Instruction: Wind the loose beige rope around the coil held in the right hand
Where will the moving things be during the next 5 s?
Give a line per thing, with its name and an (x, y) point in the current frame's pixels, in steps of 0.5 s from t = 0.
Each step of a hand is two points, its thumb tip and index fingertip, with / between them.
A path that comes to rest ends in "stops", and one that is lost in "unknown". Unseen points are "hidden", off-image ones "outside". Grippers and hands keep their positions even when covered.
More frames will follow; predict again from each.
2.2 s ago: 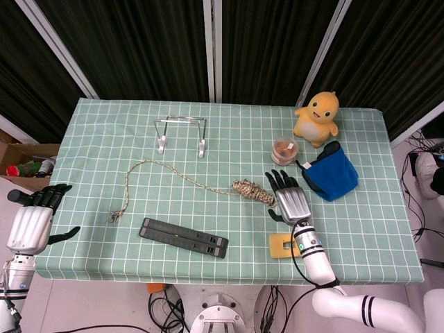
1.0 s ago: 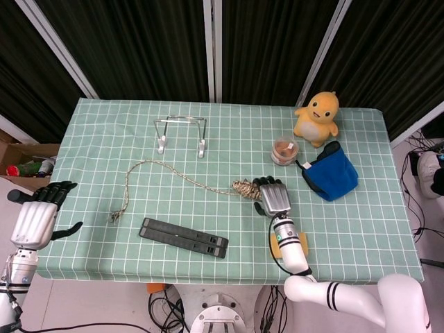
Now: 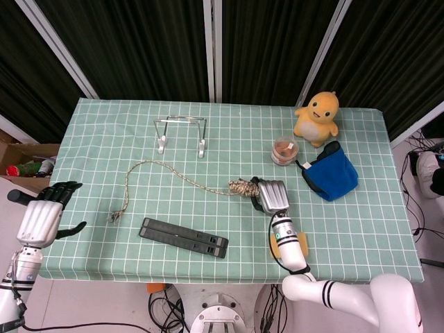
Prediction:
beige rope coil with loose tail: (246, 188) (242, 184) (247, 172) (255, 165) (256, 162) (257, 161) (260, 161) (260, 161) (255, 157) (239, 155) (208, 166)
left robot hand: (86, 223)/(82, 184) (89, 223)/(86, 185) (101, 219)/(102, 182) (121, 213)/(119, 183) (128, 213)/(123, 195) (125, 215)/(120, 203) (120, 212)/(118, 206) (122, 209)/(121, 204) (130, 201)/(130, 196) (155, 189)/(157, 183) (199, 168)/(202, 161)
right robot hand: (253, 196)/(253, 180) (248, 193)/(248, 176) (249, 182)/(252, 165) (255, 176)/(260, 157) (257, 173)/(262, 153) (258, 172)/(263, 153) (261, 172)/(265, 153) (261, 171)/(265, 153) (257, 167)/(260, 148) (242, 165)/(244, 146) (212, 176)/(212, 156)

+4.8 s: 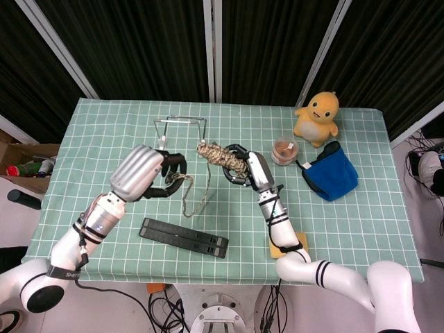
beige rope coil with loose tail: (222, 158) (187, 178) (208, 198) (254, 181) (282, 154) (275, 136) (220, 157) (185, 190) (209, 200) (249, 186) (262, 161)
left robot hand: (180, 180)/(183, 173) (228, 150)/(231, 142) (185, 105)/(185, 99) (132, 123)/(132, 117) (126, 140)/(127, 134) (147, 173)/(149, 166) (197, 189)/(202, 182) (225, 158)/(229, 151) (190, 131)/(193, 124) (161, 147)/(162, 140) (161, 174)/(162, 168)
right robot hand: (225, 169)/(226, 148) (191, 187)/(190, 166) (215, 207)/(211, 185) (257, 194)/(257, 169) (282, 169)/(287, 143) (275, 149)/(280, 126) (227, 171)/(225, 146) (192, 199)/(187, 177) (216, 210)/(213, 185) (253, 199)/(253, 172) (263, 175)/(266, 150)

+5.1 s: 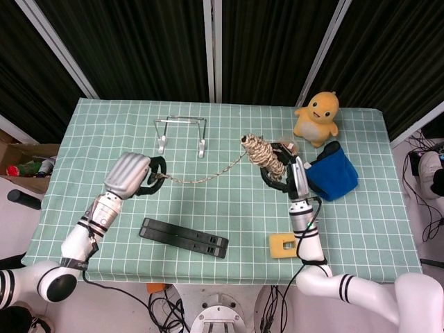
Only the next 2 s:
beige rope coil with loose tail: (263, 156) (215, 166) (186, 188) (188, 194) (201, 192)
left robot hand: (162, 180)/(164, 173) (186, 183)/(190, 175) (204, 168)/(207, 160) (205, 158)/(207, 151) (200, 157)/(201, 151)
right robot hand: (264, 169)/(268, 146) (219, 178)/(220, 156) (192, 198)/(188, 176) (195, 204)/(191, 181) (208, 204)/(206, 178)

